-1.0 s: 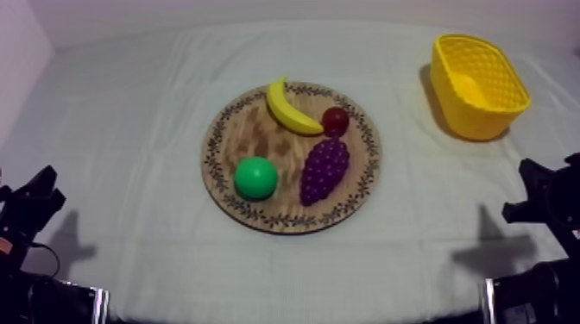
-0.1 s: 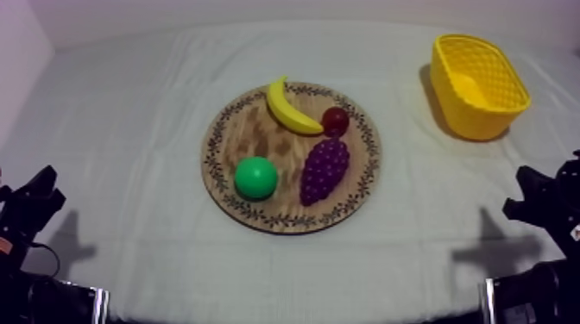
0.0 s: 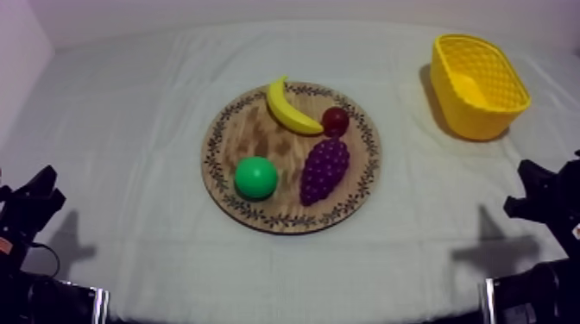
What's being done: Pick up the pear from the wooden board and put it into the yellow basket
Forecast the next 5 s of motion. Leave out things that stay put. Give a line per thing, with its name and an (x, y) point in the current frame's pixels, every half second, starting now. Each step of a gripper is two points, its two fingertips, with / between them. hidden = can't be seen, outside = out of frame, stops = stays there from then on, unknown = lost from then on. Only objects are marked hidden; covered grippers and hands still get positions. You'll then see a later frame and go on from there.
green round pear: (256, 178) (256, 178) (256, 178) (256, 178) (256, 178) (256, 178) (256, 178) (271, 158) (309, 106) (346, 55) (432, 38)
right gripper: (519, 167)/(525, 160) (525, 149)/(530, 141) (527, 60)/(528, 48) (405, 61)/(421, 74) (283, 62)/(314, 100) (245, 125)/(288, 139) (234, 170)/(291, 162) (246, 161)/(299, 155) (284, 110)/(334, 107) (322, 59)/(369, 60) (413, 37)/(451, 46)

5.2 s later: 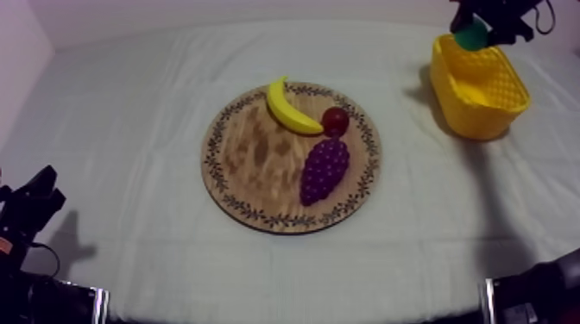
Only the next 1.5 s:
green round pear: (471, 34) (462, 90) (456, 82) (452, 74)
right gripper: (454, 31)/(488, 44) (464, 44)/(502, 63) (496, 39)/(524, 52) (541, 83)/(545, 73)

